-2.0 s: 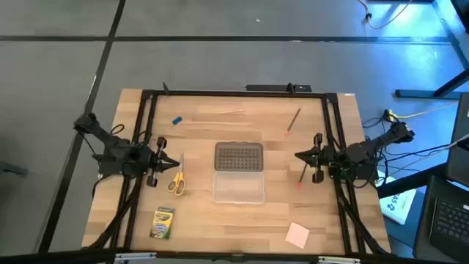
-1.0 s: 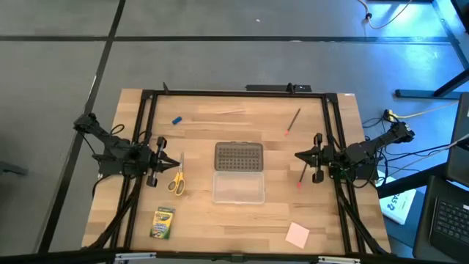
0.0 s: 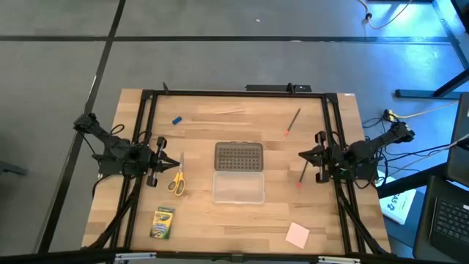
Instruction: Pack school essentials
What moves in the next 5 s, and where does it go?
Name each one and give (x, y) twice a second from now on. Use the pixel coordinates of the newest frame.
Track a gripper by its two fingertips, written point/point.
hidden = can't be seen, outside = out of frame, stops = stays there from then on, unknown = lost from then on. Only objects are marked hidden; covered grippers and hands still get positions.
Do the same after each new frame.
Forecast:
robot's left gripper: (180, 165)/(180, 165) (180, 165)/(180, 165) (180, 164)/(180, 165) (180, 161)/(180, 162) (179, 148)/(179, 148) (197, 158)/(198, 159) (201, 173)/(201, 174) stops
robot's right gripper: (299, 154)/(299, 154) (299, 146)/(299, 146) (296, 161)/(296, 161) (294, 168)/(294, 168) (296, 168)/(296, 168) (298, 174)/(298, 173) (301, 181)/(301, 180) (302, 188)/(299, 181) (302, 190)/(298, 183) stops

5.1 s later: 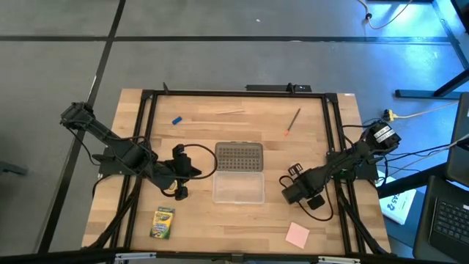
clear pencil case with gray lid: (239, 172) (239, 172) (239, 172) (239, 172) (239, 172) (241, 172) (246, 172) stops
robot's right gripper: (302, 188)/(301, 185) (300, 187)/(299, 185) (284, 183)/(283, 181) (249, 179)/(248, 177) (233, 180)/(233, 178) (233, 176)/(233, 174) (239, 174)/(239, 172) (239, 173)/(239, 171) (239, 173)/(239, 171) (239, 174)/(239, 168) (260, 156)/(259, 151)

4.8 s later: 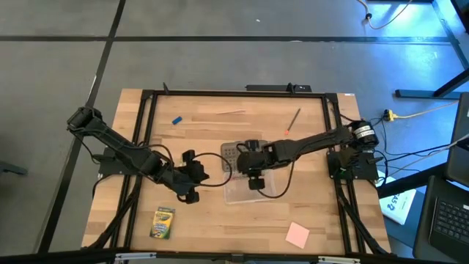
robot's left gripper: (209, 177)/(209, 178) (210, 175)/(210, 176) (210, 175)/(210, 176) (211, 172)/(211, 173) (211, 170)/(211, 170) stops
robot's right gripper: (245, 167)/(244, 162) (274, 148)/(274, 143) (282, 139)/(281, 135) (287, 137)/(286, 133) (285, 135)/(284, 132) (286, 134)/(284, 129) (288, 137)/(285, 130) (288, 137)/(285, 132) (288, 136)/(287, 133) (287, 136)/(287, 135) (282, 133)/(282, 132)

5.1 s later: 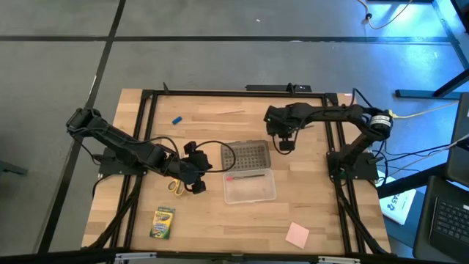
robot's left gripper: (212, 167)/(212, 167) (211, 171)/(211, 172) (208, 180)/(208, 181) (206, 183)/(206, 184) (205, 186)/(205, 186) (205, 186)/(205, 186) (205, 185)/(205, 186) (192, 176)/(192, 177) (176, 192)/(177, 192) (167, 215)/(168, 215) (164, 225)/(164, 226)
robot's right gripper: (281, 134)/(281, 133) (263, 147)/(263, 146) (243, 175)/(243, 173) (233, 184)/(233, 182) (232, 177)/(232, 176) (232, 178)/(232, 175) (233, 175)/(233, 171) (235, 171)/(235, 166) (237, 178)/(235, 173) (225, 197)/(223, 193) (222, 202)/(219, 197)

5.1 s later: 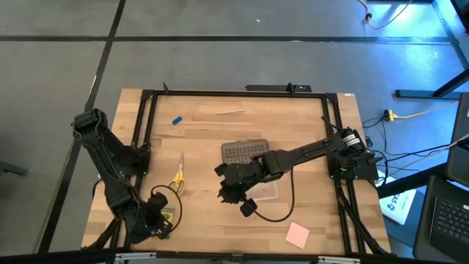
robot's left gripper: (163, 226)/(164, 226) (163, 225)/(163, 225) (159, 221)/(163, 225) (157, 215)/(171, 223) (152, 218)/(168, 227) (152, 221)/(169, 229) (154, 219)/(170, 228) (156, 215)/(172, 224) (157, 216)/(170, 224) (158, 216)/(169, 223) (165, 212)/(175, 221)

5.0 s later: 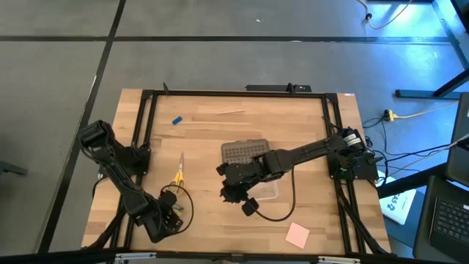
yellow and green crayon box: (168, 218) (191, 204) (214, 191) (234, 181) (236, 183) (235, 185) (233, 186) (232, 186) (232, 187) (232, 187) (235, 190)
robot's left gripper: (165, 212)/(175, 221) (189, 200)/(195, 211) (222, 183)/(223, 196) (239, 174)/(239, 188) (242, 177)/(242, 191) (241, 180)/(241, 194) (237, 181)/(237, 195) stops
robot's right gripper: (224, 201)/(221, 196) (247, 191)/(245, 186) (257, 177)/(256, 171) stops

